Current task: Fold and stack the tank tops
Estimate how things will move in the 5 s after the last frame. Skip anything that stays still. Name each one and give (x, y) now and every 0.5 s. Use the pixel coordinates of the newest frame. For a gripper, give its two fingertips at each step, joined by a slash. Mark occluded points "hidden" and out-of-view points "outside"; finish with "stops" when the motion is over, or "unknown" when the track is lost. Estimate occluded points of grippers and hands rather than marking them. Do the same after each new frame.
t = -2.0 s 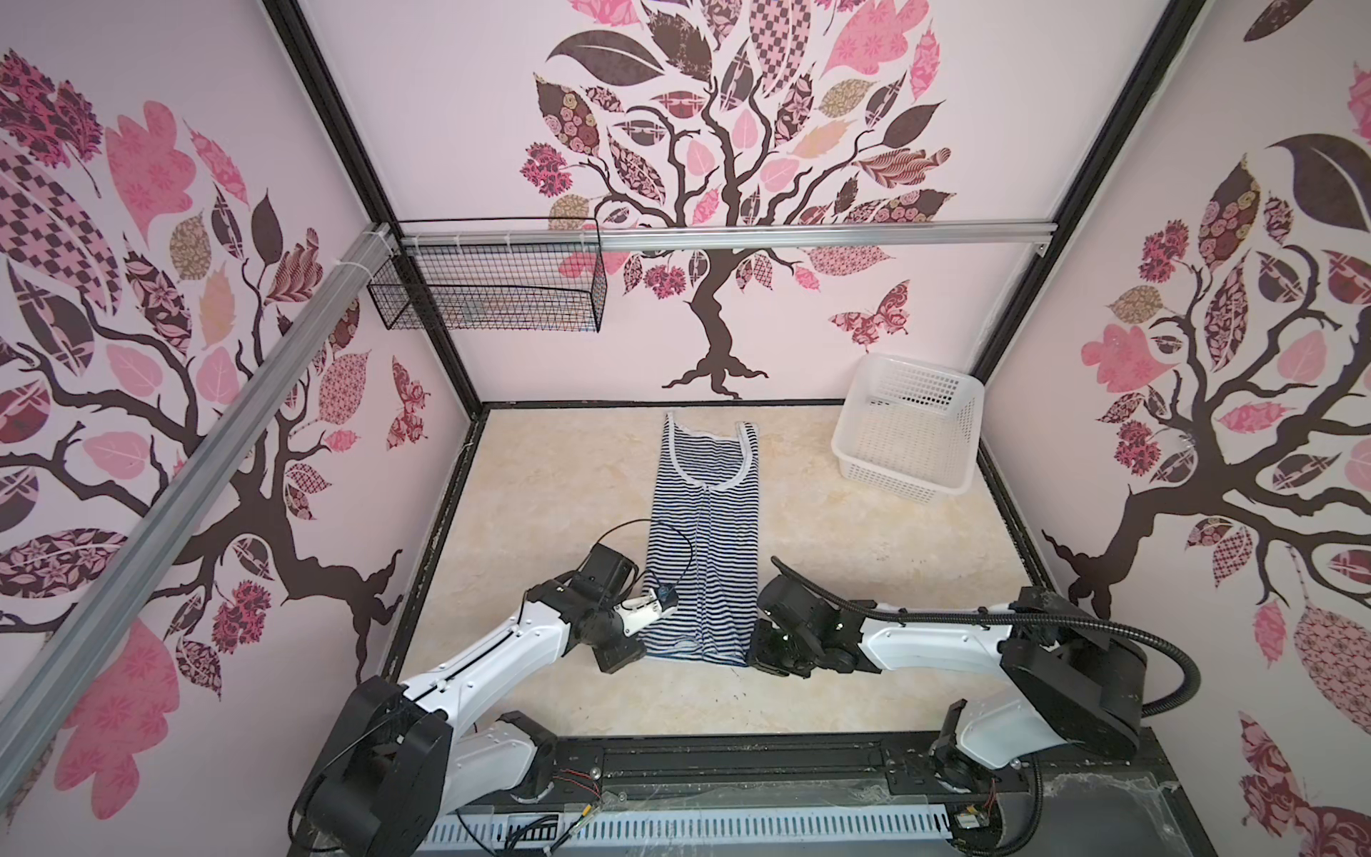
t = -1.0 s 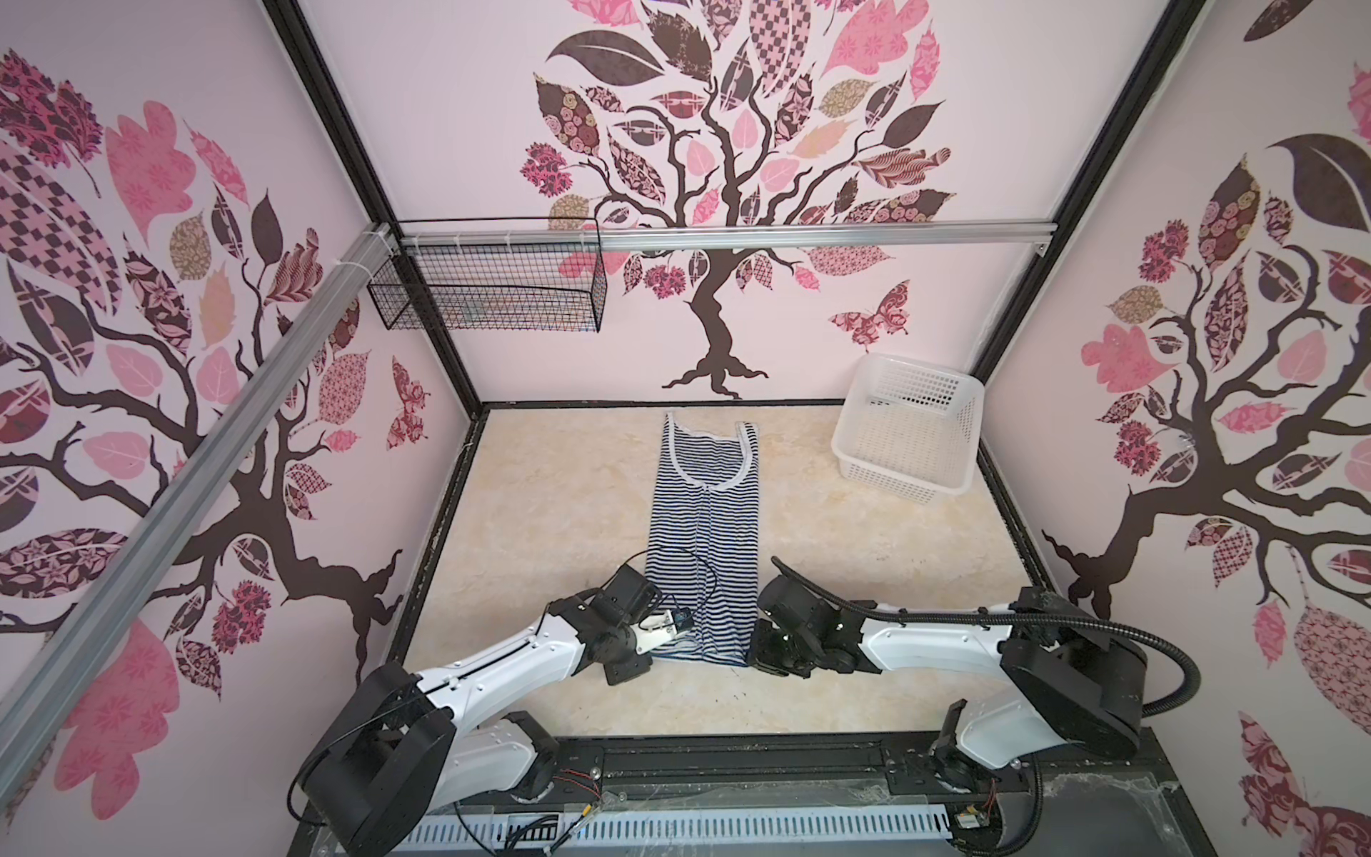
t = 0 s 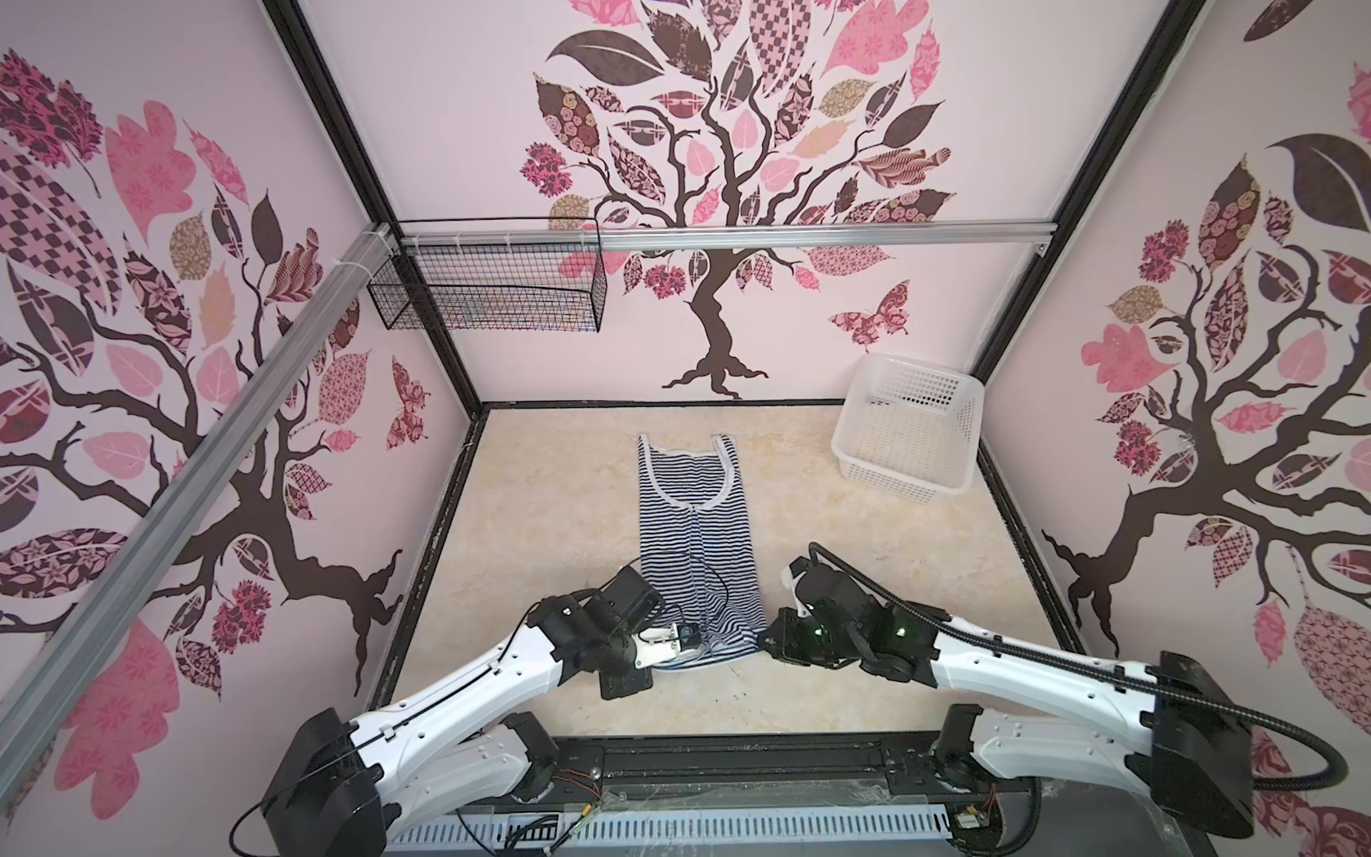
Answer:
navy striped tank top: (698, 553) (700, 544) (705, 537) (709, 529) stops
left gripper: (653, 671)/(651, 666) (664, 634)/(662, 630) (667, 586)/(664, 581) (669, 537)/(667, 533) (671, 508)/(668, 503) (671, 508)/(668, 503) (664, 495)/(662, 491) (667, 504)/(665, 500) (667, 510)/(664, 506) (671, 530)/(669, 525) (677, 564)/(675, 560)
right gripper: (758, 643)/(758, 638) (758, 602)/(758, 598) (752, 561)/(752, 557) (745, 520)/(745, 515) (740, 492)/(740, 488) (736, 486)/(736, 481) (733, 473)/(733, 469) (733, 480)/(733, 476) (733, 489)/(733, 485) (734, 513)/(734, 509) (733, 551)/(733, 546)

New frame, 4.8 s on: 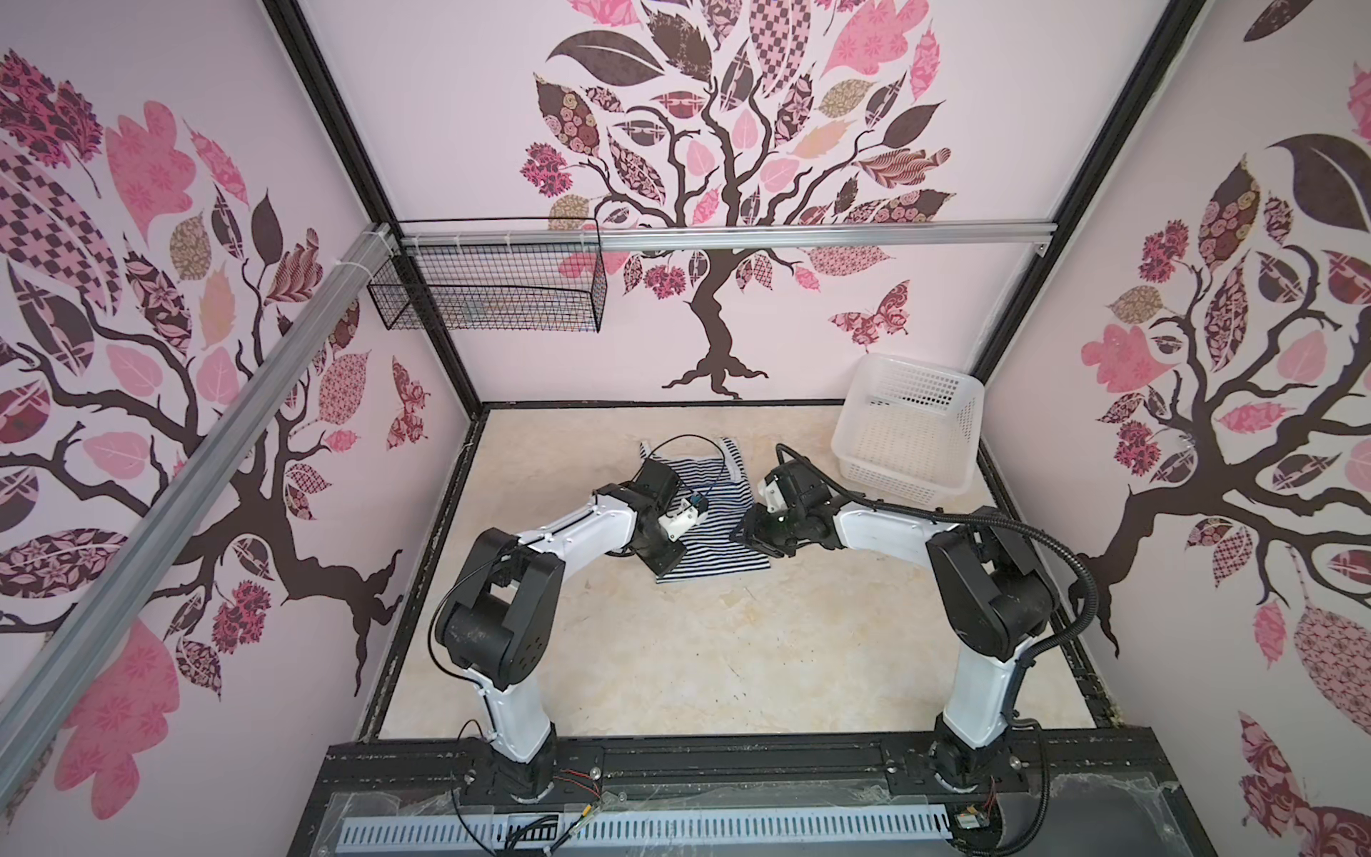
navy striped tank top: (707, 516) (709, 527) (718, 567) (720, 574) (722, 574) (722, 574) (722, 575) (715, 589) (713, 608) (710, 598) (708, 583)
left gripper: (681, 559)/(679, 555) (671, 572)/(668, 568) (652, 621)/(649, 611) (650, 630)/(643, 614) (662, 642)/(656, 630) (668, 638)/(664, 630) (668, 637)/(666, 633) (661, 645)/(659, 641) (655, 650)/(653, 646) (652, 596)/(650, 591) (647, 563)/(646, 558)
right gripper: (733, 538)/(733, 533) (735, 570)/(735, 566) (747, 623)/(746, 614) (763, 633)/(759, 616) (773, 655)/(771, 641) (771, 653)/(769, 641) (774, 651)/(774, 645) (776, 647)/(776, 641) (783, 644)/(783, 637) (771, 593)/(771, 586) (754, 555)/(754, 548)

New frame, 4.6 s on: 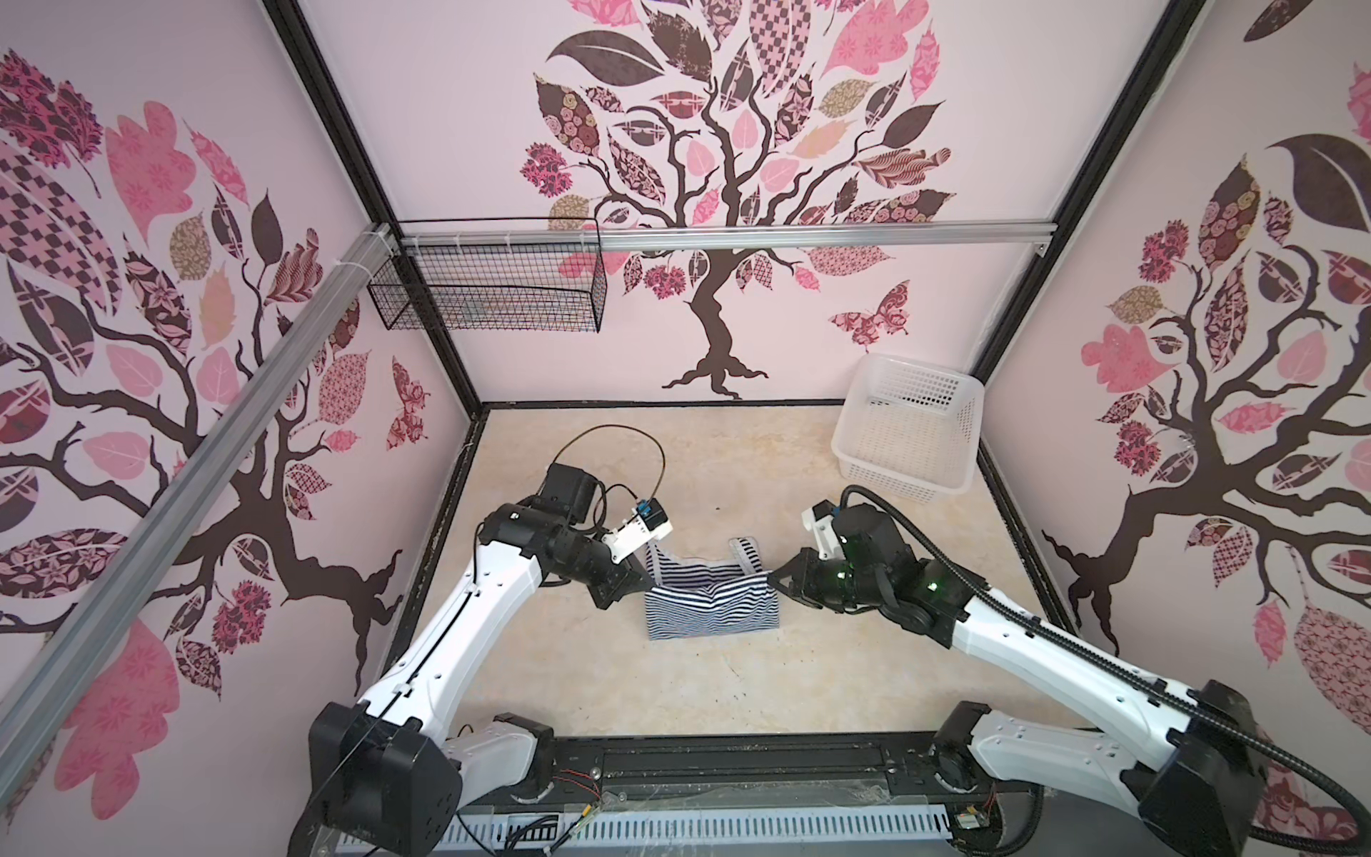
navy striped tank top: (709, 596) (707, 580) (706, 565) (705, 559) (701, 555) stops
left gripper: (651, 585)/(649, 581) (646, 557)/(645, 552) (640, 530)/(642, 523) (642, 516)/(647, 507) (646, 521)/(652, 511) (645, 533)/(652, 523) (640, 550)/(648, 537) (639, 575)/(645, 564) stops
right gripper: (769, 583)/(769, 576) (750, 548)/(750, 542) (732, 513)/(732, 507) (725, 505)/(725, 498) (735, 512)/(735, 506) (743, 525)/(743, 518) (743, 551)/(743, 542) (742, 584)/(742, 577) (750, 580)/(750, 572) (738, 576)/(738, 569) (726, 573)/(726, 566)

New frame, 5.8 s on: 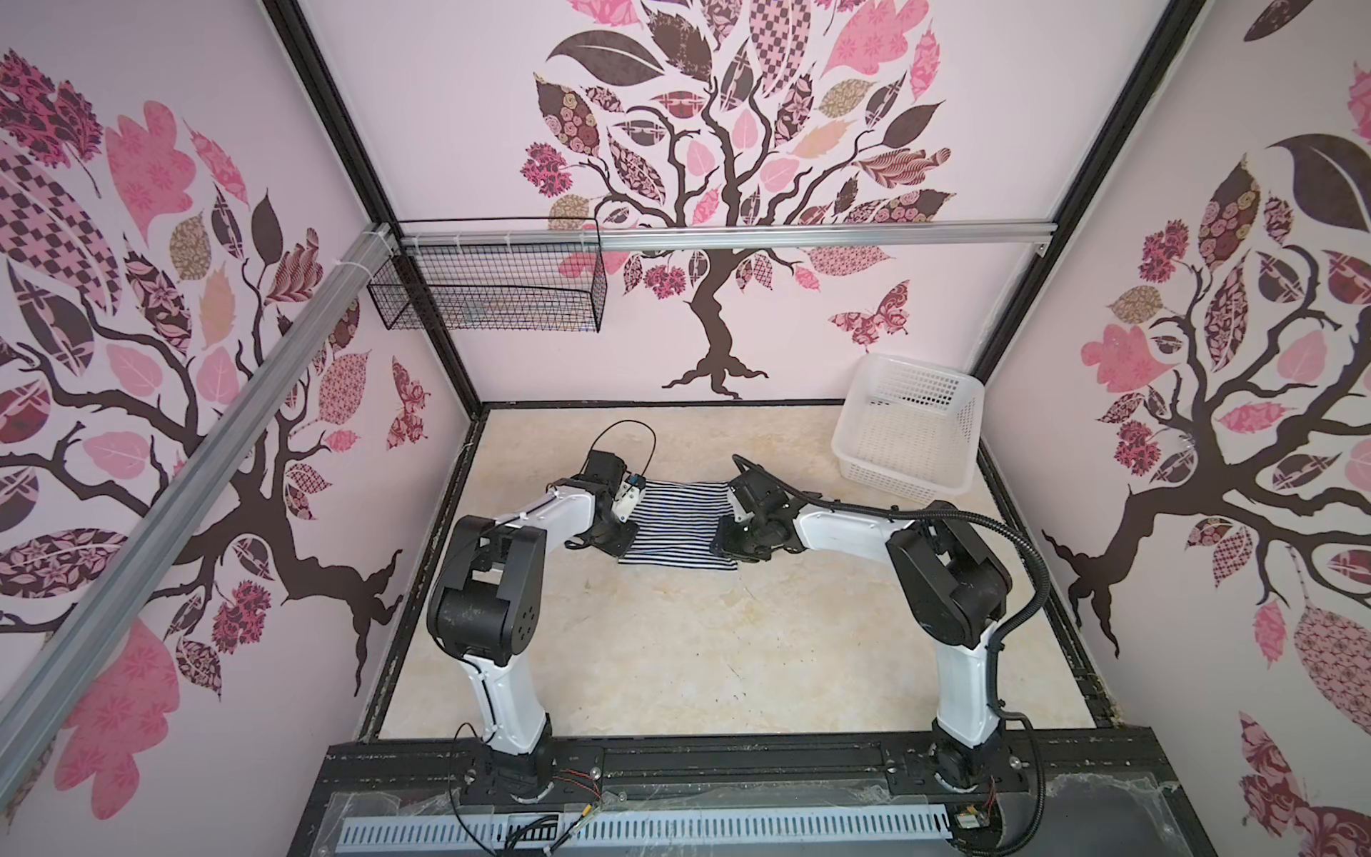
left gripper: (625, 546)/(632, 536) (617, 541)/(627, 519) (580, 533)/(587, 499) (540, 549)/(541, 515) (556, 553)/(552, 518) (581, 556)/(582, 515) (594, 559)/(593, 514) stops
right gripper: (713, 551)/(713, 544) (722, 542)/(723, 521) (758, 540)/(756, 508) (832, 563)/(832, 525) (853, 584)/(852, 541) (856, 577)/(860, 533) (854, 576)/(862, 531) (863, 560)/(873, 518) stops

